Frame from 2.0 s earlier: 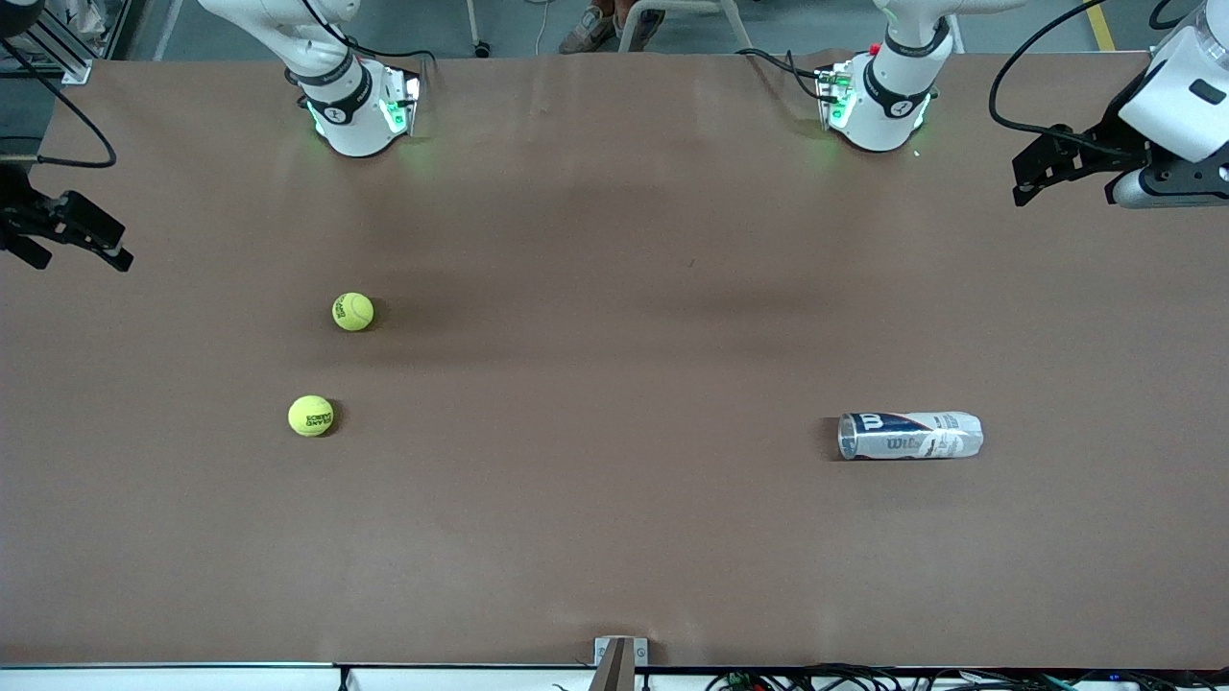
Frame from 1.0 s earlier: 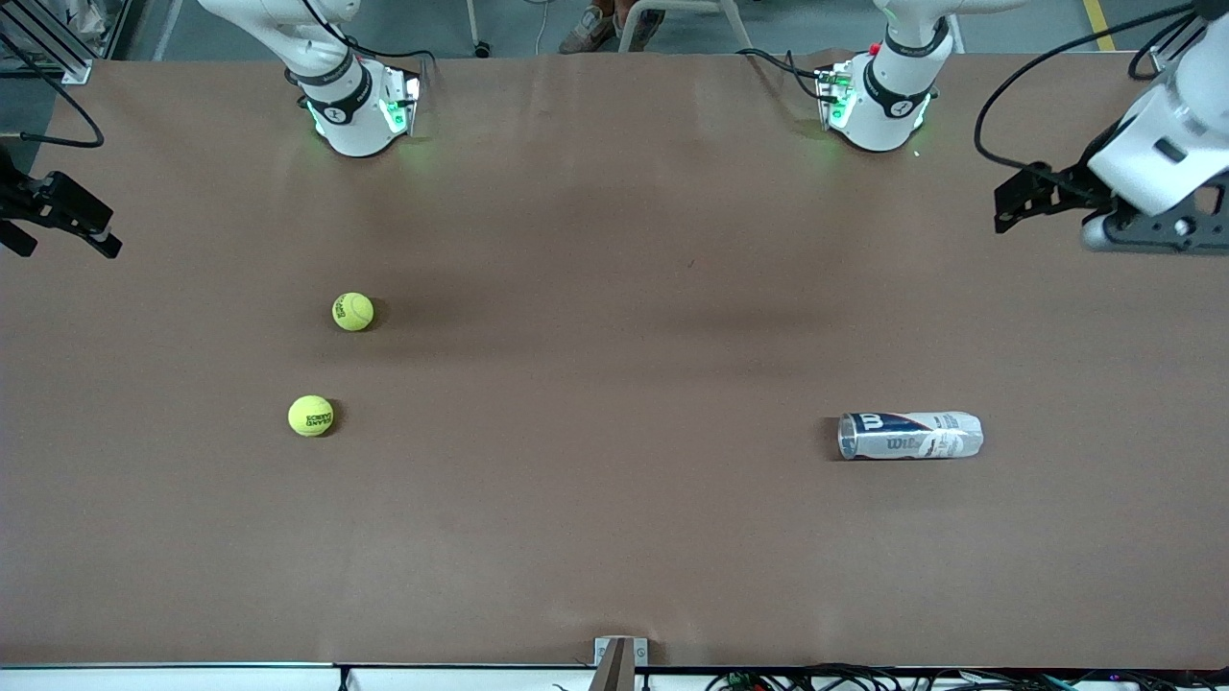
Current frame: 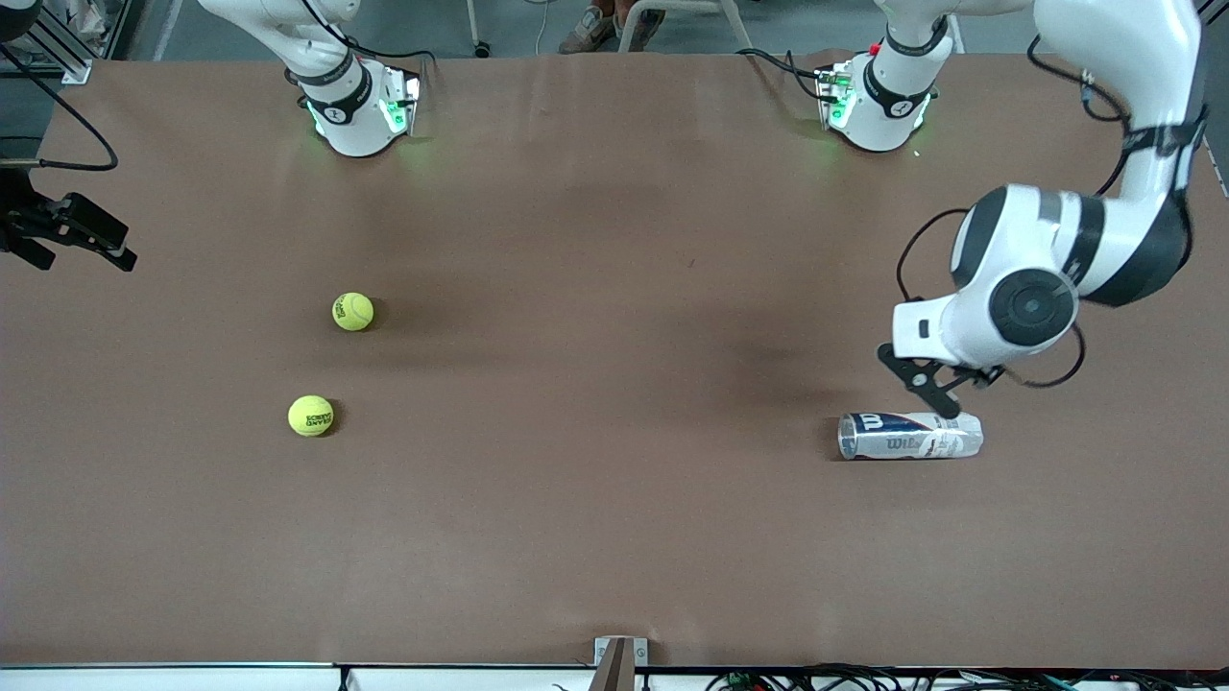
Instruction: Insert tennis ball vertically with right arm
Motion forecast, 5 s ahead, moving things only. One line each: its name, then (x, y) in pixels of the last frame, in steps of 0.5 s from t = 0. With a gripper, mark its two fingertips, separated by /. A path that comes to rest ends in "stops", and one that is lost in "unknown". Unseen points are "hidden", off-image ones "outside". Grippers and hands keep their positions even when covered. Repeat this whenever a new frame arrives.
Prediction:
tennis ball can: (910, 436) (910, 436) (910, 436) (910, 436) (910, 436) (910, 436) (910, 436) (892, 438) (869, 441) (814, 441) (697, 432)
robot's left gripper: (910, 327)/(956, 369) (928, 393)/(949, 446) (913, 406)/(925, 458) (915, 410)/(924, 461) (912, 409)/(922, 459) (914, 412)/(927, 461) (912, 412)/(925, 459) (912, 417)/(922, 455) (908, 418)/(915, 456) (823, 427)/(828, 465) (702, 426)/(712, 466)

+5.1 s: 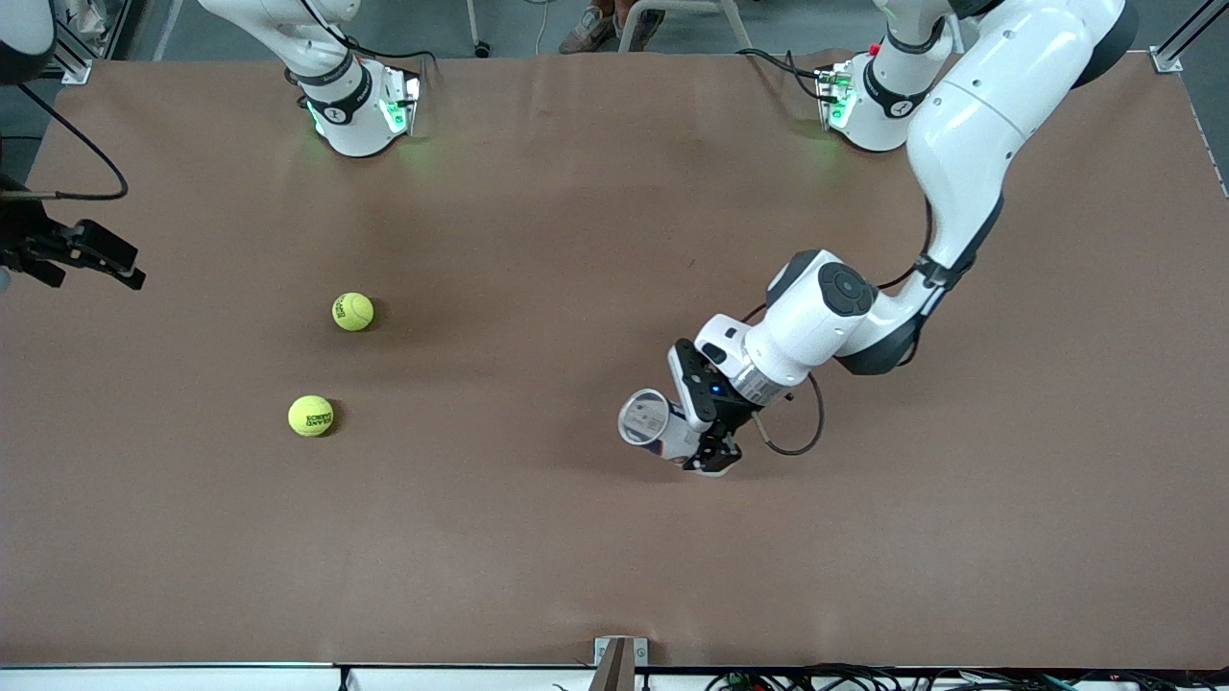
tennis ball can: (670, 430) (613, 411) (570, 386) (563, 377) stops
yellow tennis ball: (311, 415) (311, 415) (311, 415) (311, 415) (311, 415) (311, 415) (311, 415) (310, 418) (372, 405) (455, 387) (529, 364)
robot's left gripper: (678, 425)/(688, 465) (600, 415)/(615, 452) (555, 383)/(574, 419) (546, 371)/(565, 407) stops
robot's right gripper: (65, 281)/(139, 283) (124, 351)/(190, 352) (215, 408)/(271, 407) (249, 429)/(301, 428) (267, 418)/(318, 417) (277, 415)/(326, 413) (285, 413)/(330, 411) (292, 414)/(326, 413) (293, 421)/(330, 418) (433, 387)/(468, 386) (527, 353)/(563, 353)

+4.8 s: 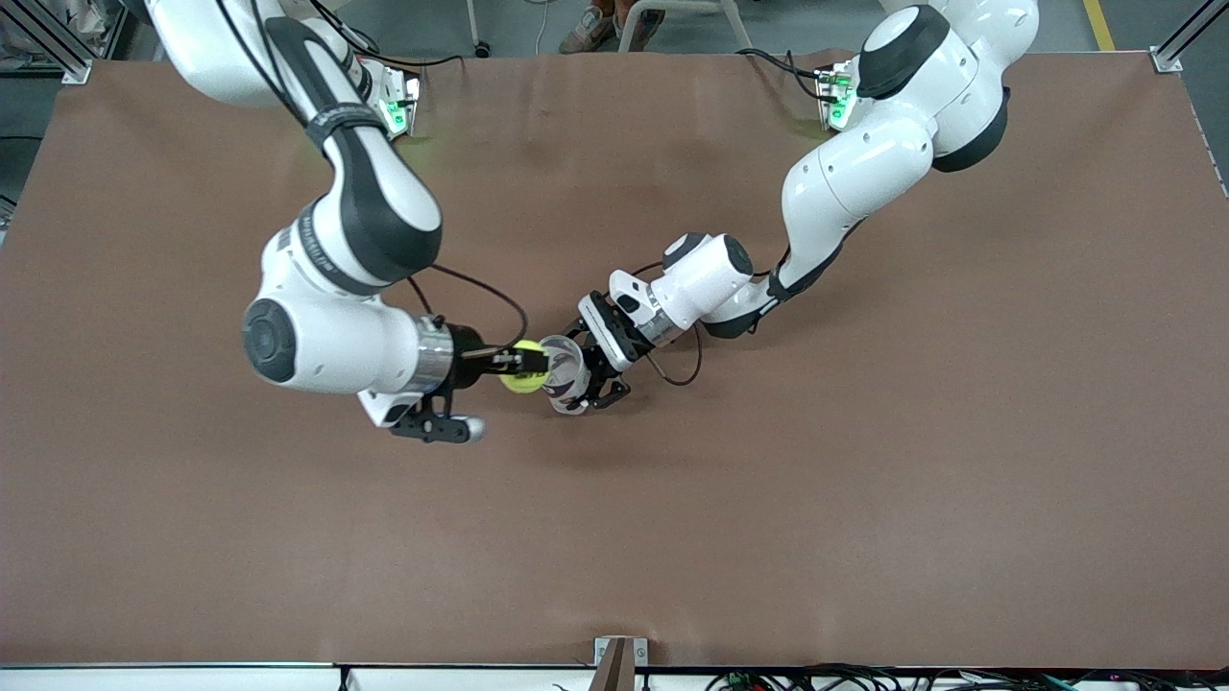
yellow tennis ball: (522, 367) (542, 359) (545, 344) (554, 364) stops
robot's right gripper: (512, 360)/(548, 361) (524, 353)/(561, 354) (528, 340)/(564, 340) (516, 340)/(567, 342) (427, 361)/(478, 365) (296, 357)/(353, 359) (295, 318)/(348, 318) (319, 305)/(368, 305) stops

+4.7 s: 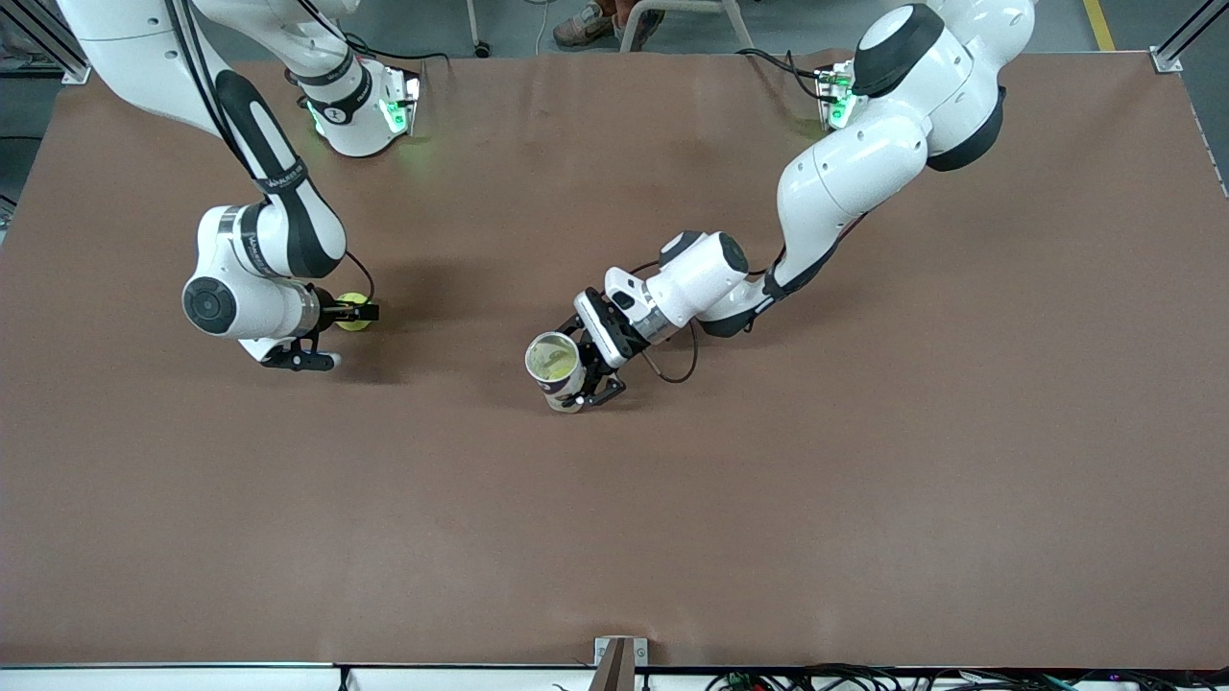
yellow tennis ball: (353, 311) (351, 311) (349, 311) (329, 320) (357, 336) (442, 353) (494, 359) (523, 357) (551, 355) (555, 359) (558, 362)
robot's right gripper: (325, 309)/(371, 311) (324, 307)/(369, 310) (335, 306)/(367, 308) (330, 309)/(362, 311) (344, 331)/(377, 330) (433, 353)/(465, 356) (520, 355)/(552, 366) (534, 351)/(565, 364) (519, 354)/(564, 374) (508, 355)/(553, 375) (374, 331)/(430, 353)

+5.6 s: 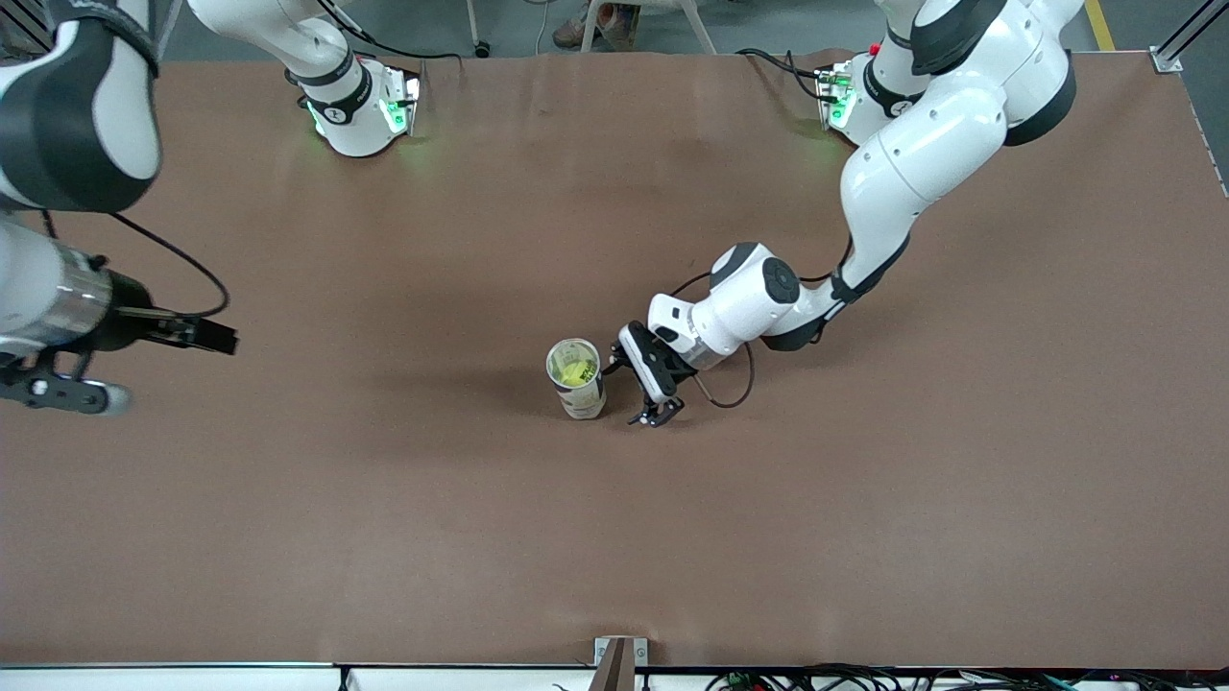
robot's left gripper: (603, 371)/(626, 417) (669, 378)/(693, 424) (819, 387)/(857, 434) (947, 367)/(1010, 401) (978, 335)/(1058, 354) (1025, 308)/(1118, 319) (1039, 238)/(1128, 242) (1022, 221)/(1108, 220) stops
robot's right gripper: (158, 332)/(230, 345) (43, 296)/(122, 308) outside/(68, 287) outside/(65, 295) outside/(64, 288) (15, 271)/(94, 276) (20, 258)/(98, 262) stops

